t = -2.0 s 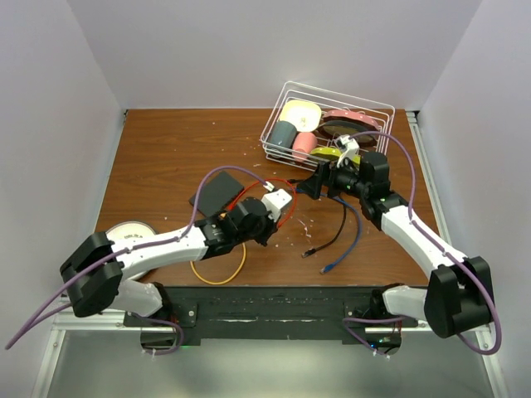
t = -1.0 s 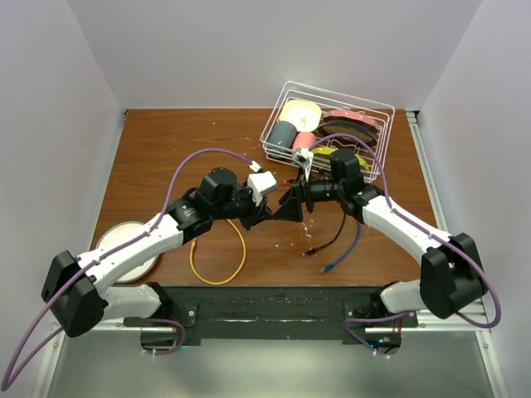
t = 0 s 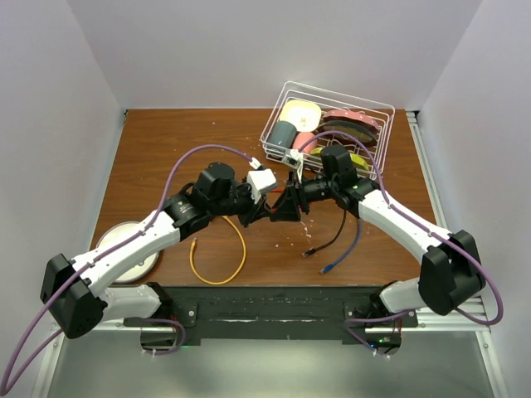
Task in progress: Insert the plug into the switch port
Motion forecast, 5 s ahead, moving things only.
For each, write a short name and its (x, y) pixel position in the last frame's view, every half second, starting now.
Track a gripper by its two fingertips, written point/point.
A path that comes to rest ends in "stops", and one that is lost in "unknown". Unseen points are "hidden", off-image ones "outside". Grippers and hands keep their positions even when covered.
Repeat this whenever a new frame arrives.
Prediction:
red network cable: (292, 199) (302, 204) (303, 203) (301, 200) (297, 195) (297, 191) (296, 190) (290, 194) (287, 191) stops
robot's left gripper: (270, 209)/(271, 211) (268, 209)/(269, 211) (251, 180)/(267, 197) (243, 165)/(257, 177) (247, 172)/(255, 180) (252, 175)/(257, 180) (254, 178)/(255, 178) stops
robot's right gripper: (270, 219)/(272, 210) (272, 215)/(272, 215) (274, 209)/(274, 209) (276, 203)/(276, 202) (266, 193)/(267, 192) (261, 187)/(262, 186) (259, 190)/(264, 183) (254, 187)/(261, 178) (256, 187)/(264, 178) (255, 187)/(263, 180) (257, 192)/(261, 188)

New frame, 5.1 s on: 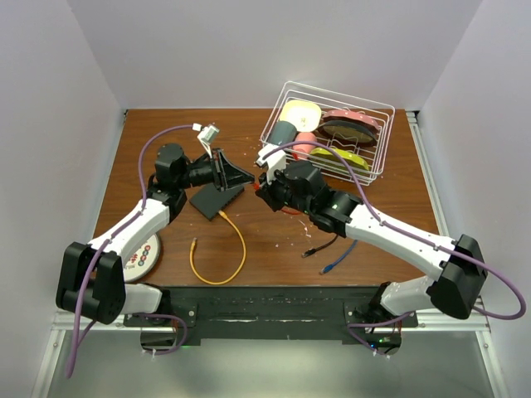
red network cable: (285, 189) (286, 187) (287, 188) (283, 192) (280, 198) (276, 201) (275, 199) stops
robot's left gripper: (253, 177)/(253, 177) (248, 173)/(257, 179) (229, 156)/(244, 156) (204, 162)/(225, 157) (191, 184)/(212, 178) (197, 187)/(214, 182) (201, 186)/(216, 183) (202, 186)/(216, 183) (202, 186)/(216, 183) (205, 187)/(218, 184) (208, 185)/(220, 183)
robot's right gripper: (259, 190)/(259, 189) (262, 187)/(263, 187) (263, 190)/(263, 189) (249, 202)/(249, 201) (242, 215)/(242, 214) (240, 217)/(240, 217) (236, 216)/(237, 215) (235, 215)/(235, 214) (235, 211)/(235, 211) (238, 210)/(238, 209) (239, 209)/(239, 208)

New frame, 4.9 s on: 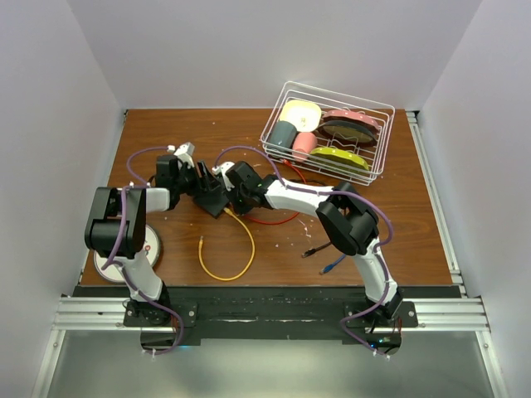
robot's left gripper: (208, 185)/(220, 183) (210, 185)/(222, 184) (213, 186)/(225, 185) (216, 187)/(227, 187) (219, 186)/(230, 187) (219, 186)/(230, 187) (219, 187)/(230, 187) (215, 191)/(231, 190) (210, 193)/(229, 191) (212, 176)/(232, 176) (220, 179)/(236, 180)
robot's right gripper: (238, 209)/(239, 208) (239, 208)/(239, 208) (239, 209)/(240, 208) (240, 209)/(241, 209) (242, 209)/(242, 209) (243, 209)/(243, 209) (243, 210)/(243, 209) (236, 210)/(241, 207) (227, 215)/(241, 205) (220, 206)/(240, 191) (244, 191)/(267, 178)

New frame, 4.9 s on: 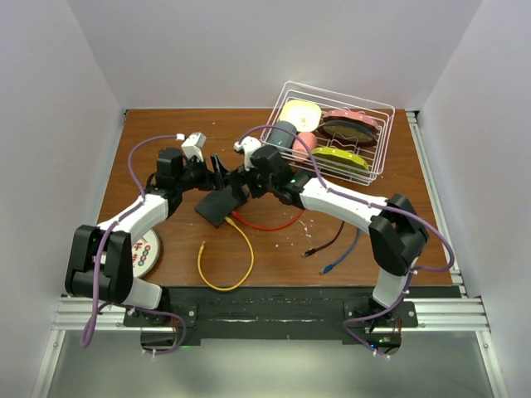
blue network cable: (337, 229) (337, 229) (337, 229) (337, 229) (337, 229) (337, 229) (337, 229) (331, 241) (302, 244) (295, 232) (289, 227)
robot's left gripper: (219, 176)/(236, 177) (223, 180)/(238, 181) (225, 180)/(239, 181) (226, 183)/(240, 184) (227, 183)/(240, 184) (227, 183)/(240, 184) (227, 183)/(240, 184) (227, 183)/(240, 184) (227, 183)/(240, 184) (240, 180)/(252, 184) (265, 171)/(275, 176)
robot's right gripper: (235, 192)/(258, 178) (273, 190)/(292, 182) (272, 196)/(290, 188) (274, 189)/(292, 181) (280, 191)/(298, 184) (281, 190)/(302, 183) (283, 192)/(305, 185) (298, 187)/(302, 186) (297, 191)/(298, 190) (282, 172)/(283, 171) (265, 165)/(265, 165)

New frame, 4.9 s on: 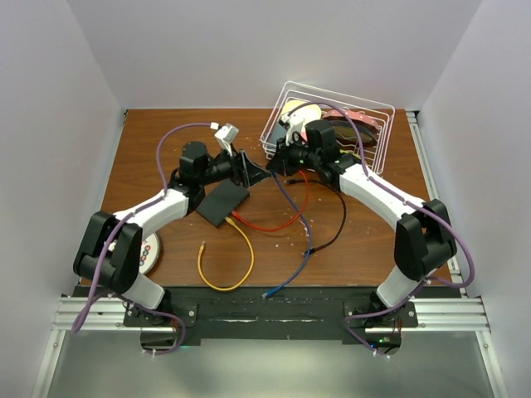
blue network cable: (290, 228) (285, 226) (273, 208) (264, 188) (258, 167) (259, 195) (261, 201) (264, 196) (259, 200) (264, 186) (269, 197)
robot's left gripper: (260, 167)/(270, 173) (278, 176)/(279, 177) (262, 156)/(263, 156) (253, 141)/(254, 142) (242, 134)/(243, 135) (250, 148)/(251, 149) (252, 148)/(253, 150) (253, 148)/(253, 149) (251, 143)/(252, 145) (238, 135)/(250, 148) (239, 134)/(247, 149)
robot's right gripper: (268, 166)/(268, 166) (262, 161)/(263, 161) (258, 170)/(276, 155) (240, 171)/(261, 157) (251, 148)/(278, 137) (259, 140)/(285, 121) (253, 158)/(273, 136) (251, 162)/(269, 137) (245, 159)/(247, 157) (256, 150)/(257, 149) (255, 168)/(255, 168)

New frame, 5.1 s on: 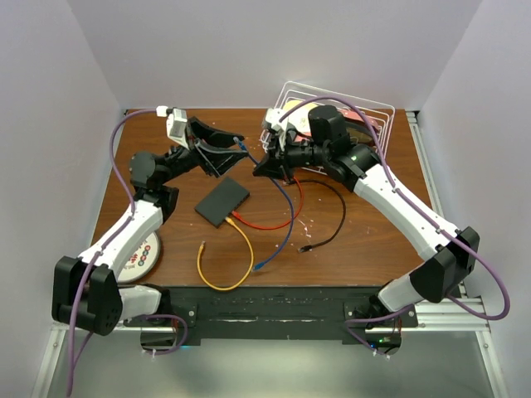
blue network cable: (270, 204) (266, 194) (263, 189) (264, 197) (264, 198) (264, 198) (280, 175) (309, 187) (307, 223) stops
robot's left gripper: (243, 137)/(247, 150) (246, 143)/(246, 145) (237, 127)/(238, 127) (235, 132)/(236, 132) (235, 132)/(237, 132) (235, 130)/(236, 130) (218, 126)/(235, 127) (215, 127)/(237, 135) (235, 144)/(247, 159) (254, 159)/(259, 171) (259, 167)/(260, 169)
robot's right gripper: (255, 171)/(255, 170) (254, 173)/(254, 171) (249, 160)/(265, 134) (237, 154)/(250, 136) (234, 142)/(243, 131) (232, 140)/(233, 139) (257, 120)/(259, 119) (271, 137)/(272, 135) (258, 190)/(258, 189) (259, 184)/(259, 182) (259, 182)/(259, 180)

